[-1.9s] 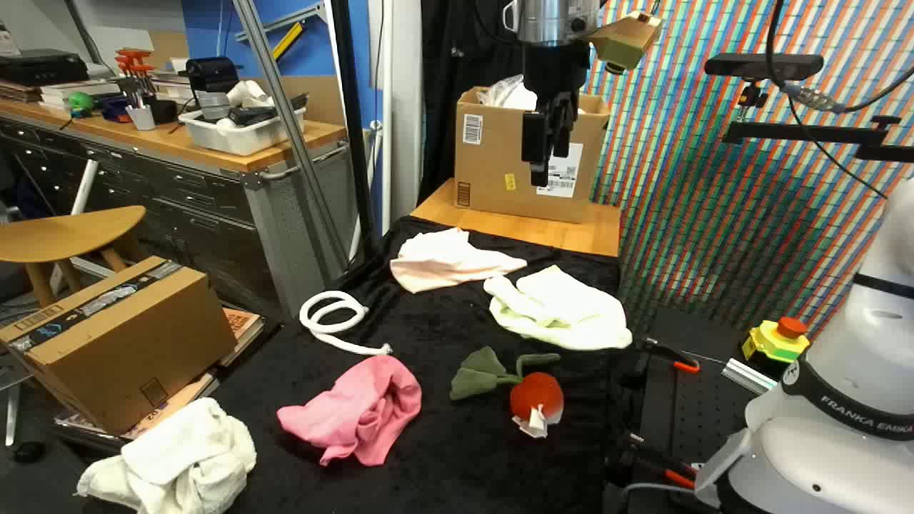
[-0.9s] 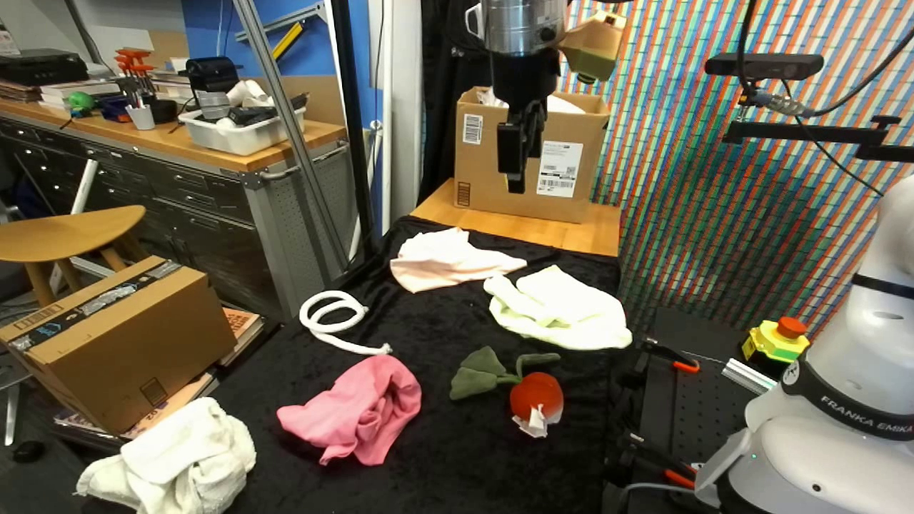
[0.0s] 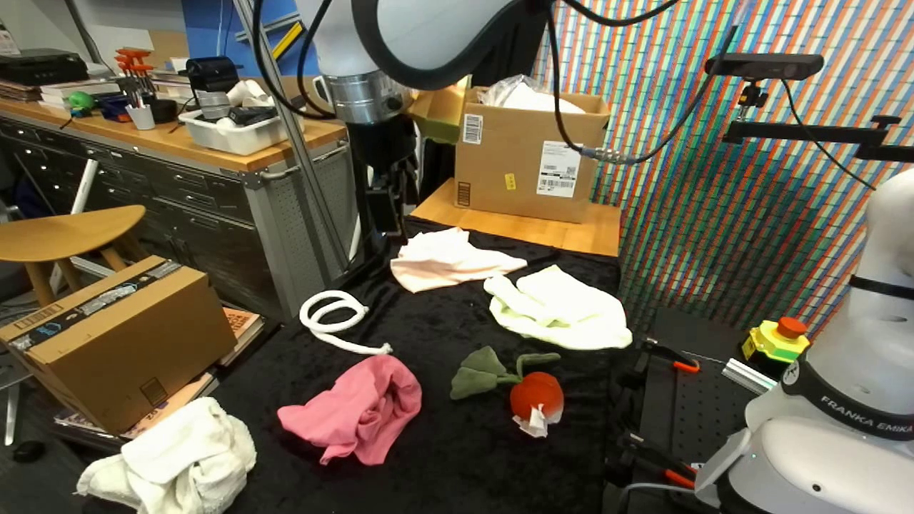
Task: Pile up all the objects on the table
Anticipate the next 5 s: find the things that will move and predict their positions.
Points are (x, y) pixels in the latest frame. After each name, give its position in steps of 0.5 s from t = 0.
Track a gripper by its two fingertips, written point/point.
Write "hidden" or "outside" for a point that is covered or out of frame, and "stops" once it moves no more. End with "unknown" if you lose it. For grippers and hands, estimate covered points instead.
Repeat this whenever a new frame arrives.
gripper: (411, 203)/(401, 241) (374, 248)/(361, 285) (358, 282)/(345, 317) (350, 301)/(337, 336) (349, 314)/(335, 346) (351, 318)/(338, 348) (348, 320)/(339, 350) (346, 315)/(340, 345) (338, 314)/(331, 345) (334, 316)/(326, 347) (333, 318)/(328, 336)

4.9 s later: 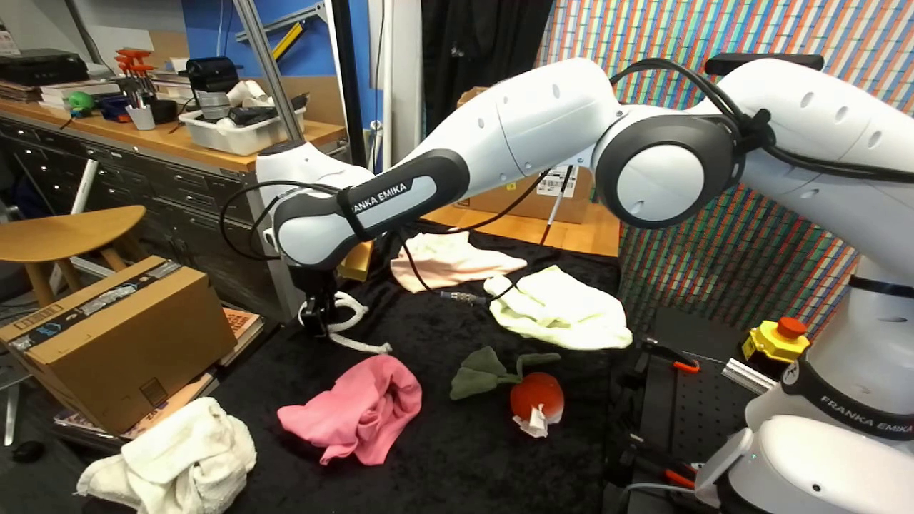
white rope: (338, 321) (337, 313) (331, 303) (343, 275) (383, 262) (416, 248) (443, 232) (464, 219) (458, 247) (454, 270) (454, 270)
gripper: (333, 317)/(327, 340) (331, 323)/(330, 328) (323, 307)/(322, 311) (333, 274)/(332, 278) (379, 262)/(378, 266) (436, 238)/(435, 241) (465, 214)/(463, 218) (462, 207)/(459, 210) (464, 197)/(452, 208) (472, 191)/(450, 218) (453, 201)/(443, 240)

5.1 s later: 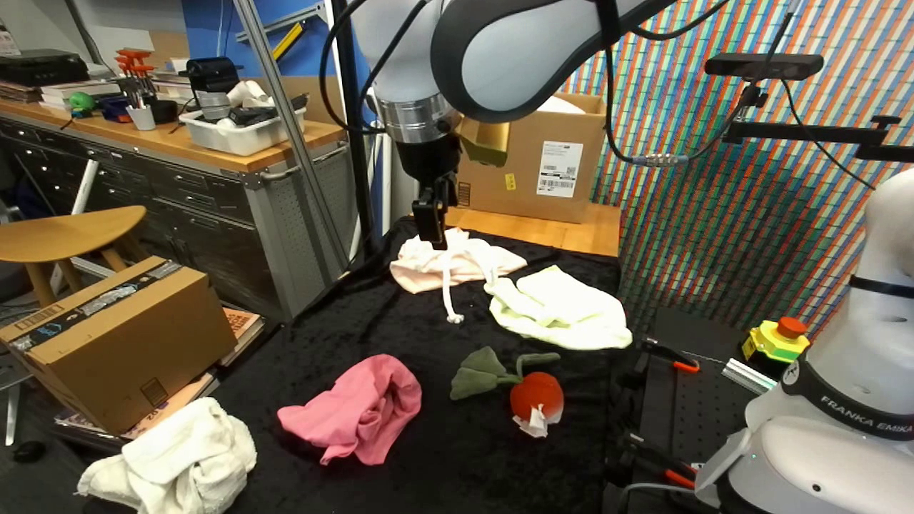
gripper: (449, 205)/(440, 246) (405, 240)/(408, 291) (347, 300)/(349, 360) (304, 330)/(302, 395) (274, 353)/(269, 423) (266, 377)/(260, 448) (265, 387)/(260, 456) (243, 403)/(235, 476) (229, 408)/(214, 485) (233, 412)/(217, 487) (245, 403)/(229, 475)

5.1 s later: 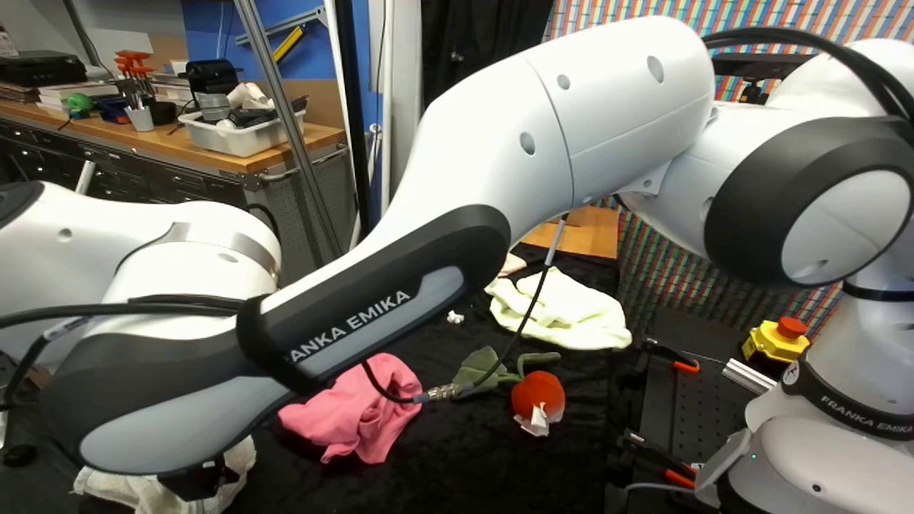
gripper: (247, 401)/(232, 472) (257, 390)/(242, 458) (272, 389)/(258, 457) (292, 396)/(281, 463) (292, 394)/(281, 461) (272, 411)/(257, 480) (258, 424)/(235, 492) (256, 424)/(239, 493) (243, 420)/(226, 491) (238, 420)/(210, 491) (237, 426)/(202, 497)

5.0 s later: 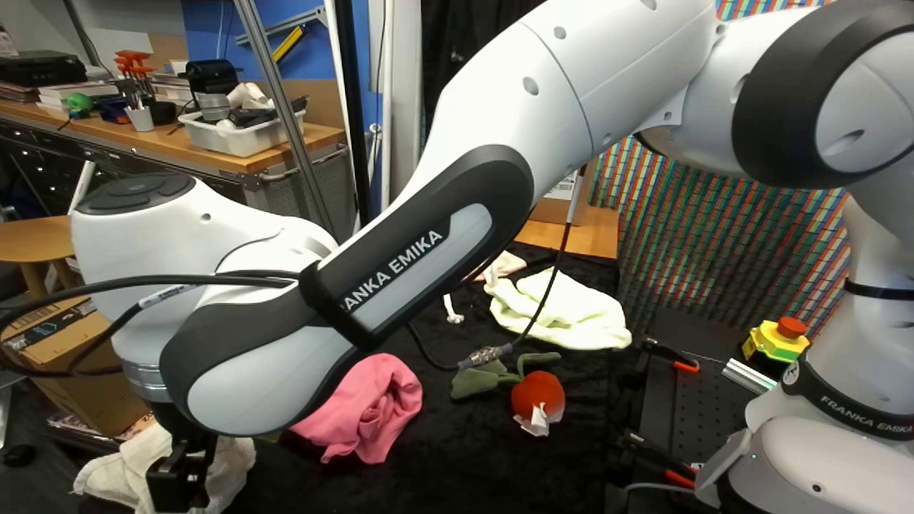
white towel: (174, 461) (173, 463) (173, 465) (173, 465) (179, 457) (224, 392) (302, 297) (379, 237) (423, 220) (467, 202) (460, 230)
gripper: (237, 426)/(202, 497) (232, 431)/(194, 502) (226, 445)/(204, 484) (221, 459)/(217, 467) (219, 433)/(215, 441) (227, 335)/(223, 342) (304, 221)/(299, 226) (405, 176)/(400, 180) (457, 152)/(453, 156) (478, 154)/(474, 156) (475, 168)/(458, 180)

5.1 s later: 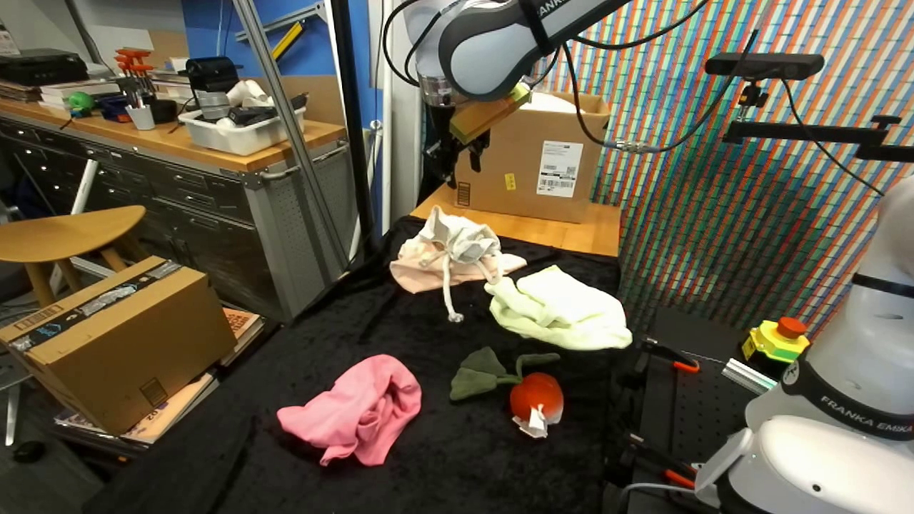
bright pink cloth: (357, 410) (357, 410) (357, 410) (357, 410) (357, 410) (357, 410) (357, 410) (358, 410) (360, 405) (366, 379) (380, 327)
gripper: (475, 169)/(453, 185) (449, 203)/(424, 234) (410, 279)/(400, 326) (375, 346)/(372, 404) (365, 375)/(357, 432) (365, 397)/(354, 454) (359, 394)/(355, 451) (361, 405)/(359, 438) (360, 411)/(360, 418) (354, 346)/(353, 352) (381, 240)/(378, 245)

